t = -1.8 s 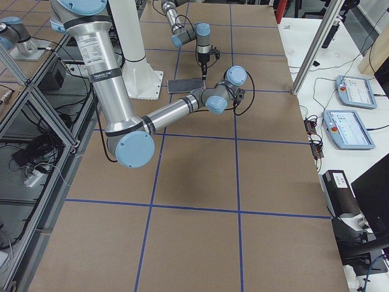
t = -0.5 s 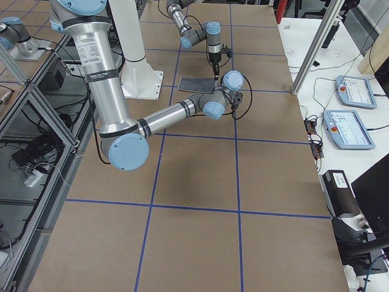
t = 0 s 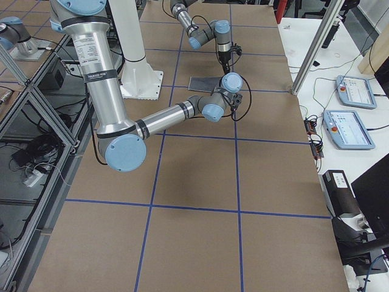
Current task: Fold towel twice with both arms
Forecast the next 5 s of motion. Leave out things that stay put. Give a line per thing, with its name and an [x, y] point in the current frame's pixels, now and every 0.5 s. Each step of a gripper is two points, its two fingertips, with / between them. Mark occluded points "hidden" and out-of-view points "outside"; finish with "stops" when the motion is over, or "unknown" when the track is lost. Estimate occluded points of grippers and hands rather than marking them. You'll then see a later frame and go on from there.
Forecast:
robot's left gripper: [226, 77]/[226, 77] [232, 79]/[232, 79] [233, 75]/[235, 78] [226, 69]/[229, 74] [214, 67]/[219, 72] [205, 73]/[210, 78] [201, 73]/[205, 78] [197, 74]/[202, 79] stops

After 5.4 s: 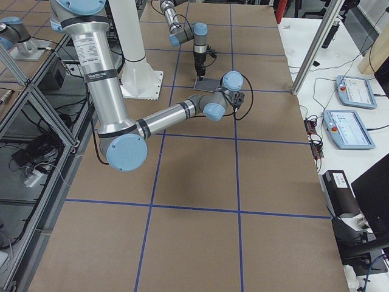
grey towel: [213, 85] [213, 85] [213, 85] [213, 85] [213, 84] [212, 84] [213, 83] [217, 84] [221, 84] [223, 84] [225, 85]
robot's left gripper: [198, 76]/[200, 79] [198, 76]/[200, 79] [198, 77]/[200, 79] [196, 78]/[198, 80] [197, 79]/[197, 79] [195, 75]/[195, 76] [201, 74]/[202, 74] [213, 75]/[213, 75] [222, 77]/[222, 77] [227, 77]/[227, 77] [228, 77]/[228, 77]

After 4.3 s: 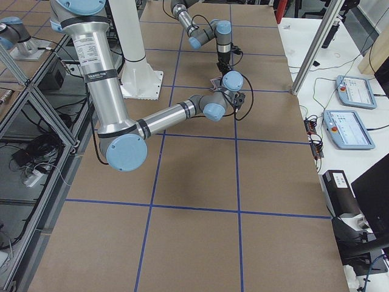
robot's left gripper: [225, 78]/[225, 78] [228, 77]/[228, 77] [228, 77]/[228, 77] [228, 77]/[229, 78] [227, 73]/[234, 77] [225, 74]/[233, 79] [222, 77]/[230, 82] [221, 78]/[229, 83] [223, 81]/[231, 85] [226, 82]/[234, 86] [230, 85]/[238, 89]

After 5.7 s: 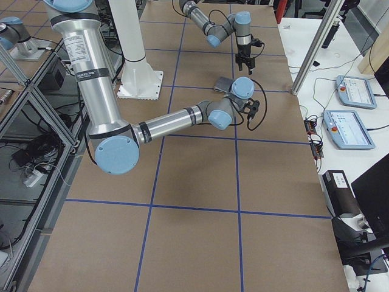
robot's left gripper: [241, 68]/[250, 71] [244, 47]/[250, 53] [244, 30]/[246, 37] [242, 9]/[241, 17] outside/[231, 3] outside outside outside outside outside outside
robot's right gripper: [234, 104]/[227, 120] [244, 125]/[239, 142] [249, 156]/[252, 173] [243, 167]/[245, 187] [234, 182]/[235, 203] [230, 180]/[229, 202] [221, 179]/[220, 201] [220, 180]/[219, 202] [219, 185]/[217, 206] stops

